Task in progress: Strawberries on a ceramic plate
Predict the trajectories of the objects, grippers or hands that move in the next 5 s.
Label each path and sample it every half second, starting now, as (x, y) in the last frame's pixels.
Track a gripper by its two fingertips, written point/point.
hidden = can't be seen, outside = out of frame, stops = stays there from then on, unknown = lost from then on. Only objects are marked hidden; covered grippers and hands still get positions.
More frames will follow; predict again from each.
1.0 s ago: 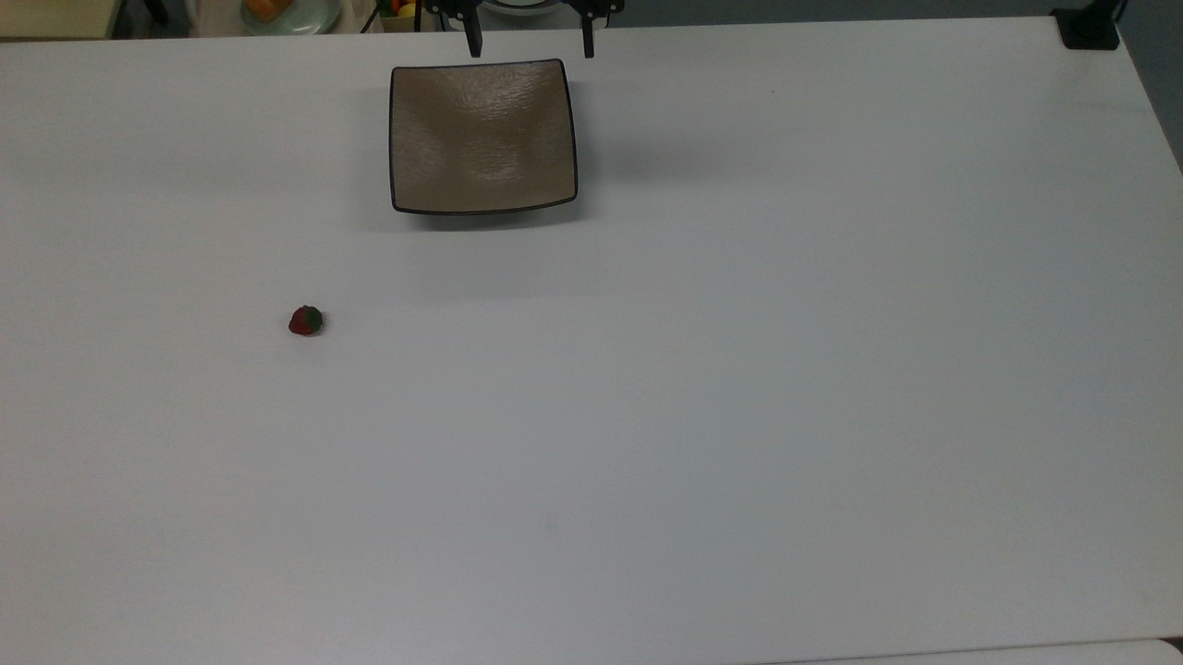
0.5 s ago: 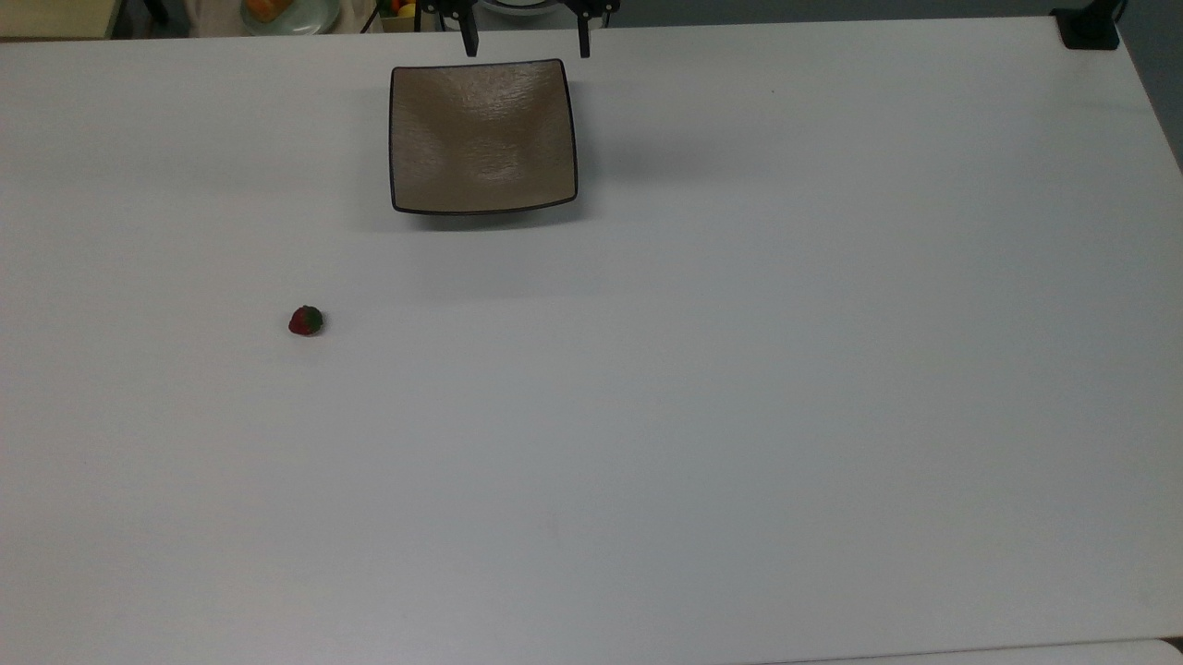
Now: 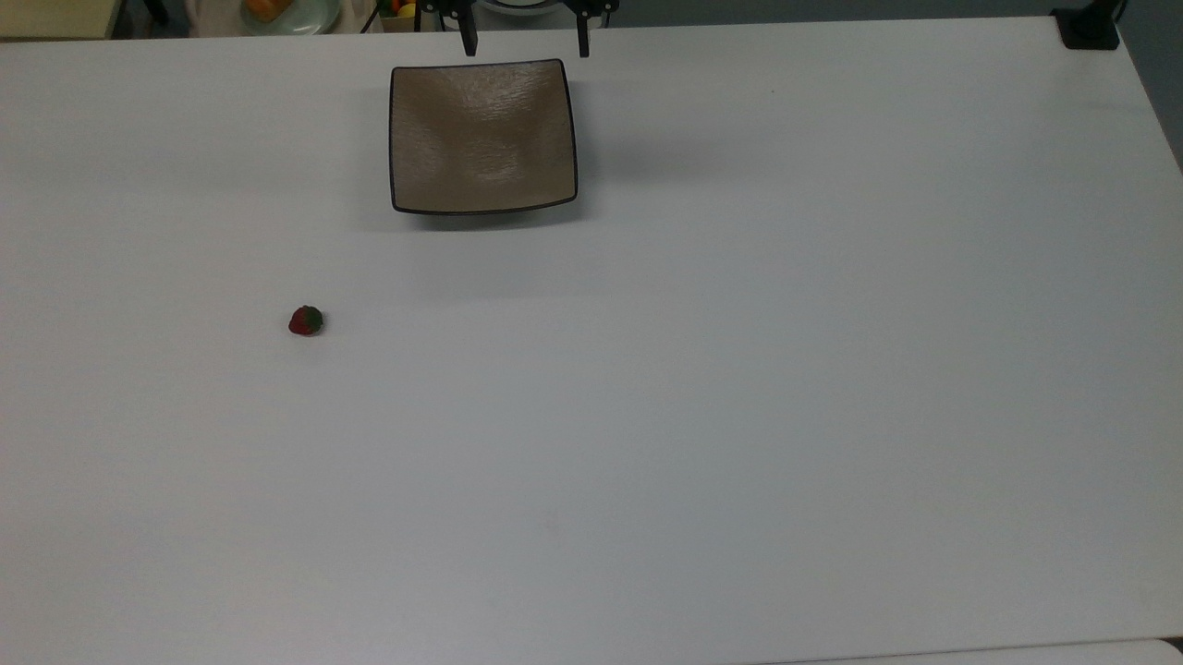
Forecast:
gripper: (476, 47)/(579, 47) (458, 54)/(561, 42) (432, 73)/(533, 59) (391, 93)/(494, 81) (333, 139)/(436, 134) (275, 188)/(373, 192) (242, 245)/(334, 254) (252, 301)/(338, 311) (260, 307)/(343, 316) (265, 313)/(342, 320) (285, 325)/(322, 328)

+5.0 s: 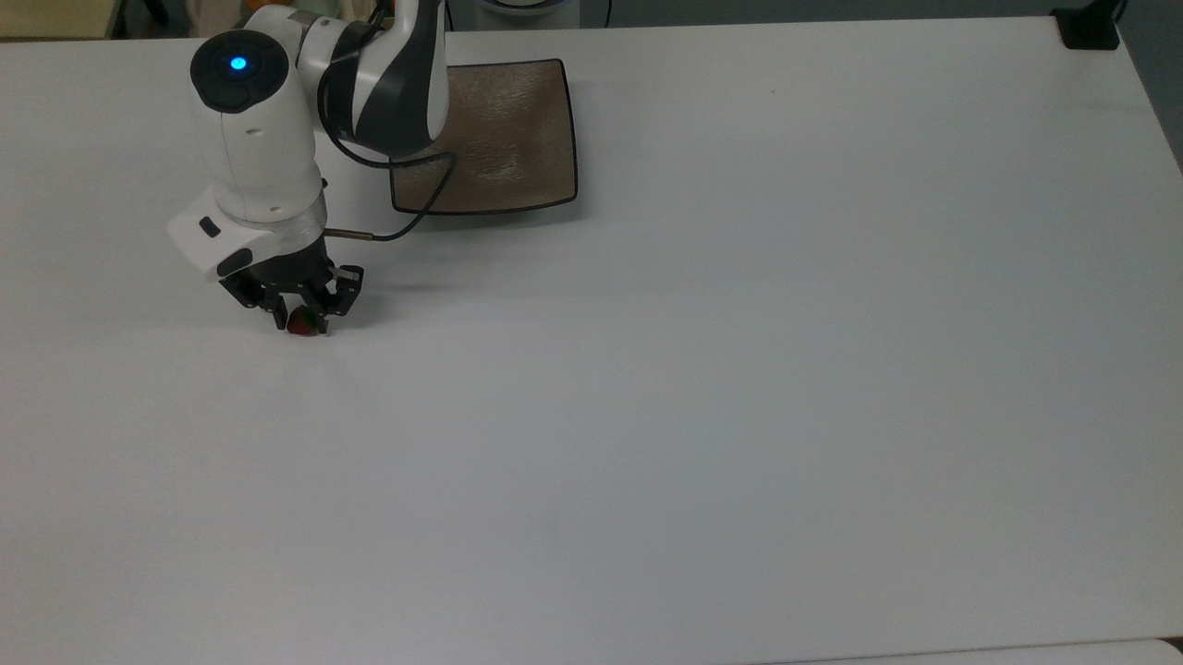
red strawberry: (303, 321) (301, 321) (280, 263) (328, 167) (415, 101) (482, 100) (492, 122) (490, 148) stops
gripper: (285, 325)/(322, 328) (288, 326)/(317, 328) (265, 273)/(297, 276) (306, 168)/(339, 169) (401, 102)/(434, 100) (472, 104)/(500, 99) (481, 132)/(507, 127) (481, 156)/(506, 152) (459, 156)/(518, 147) (455, 132)/(538, 127) (493, 84)/(589, 83)

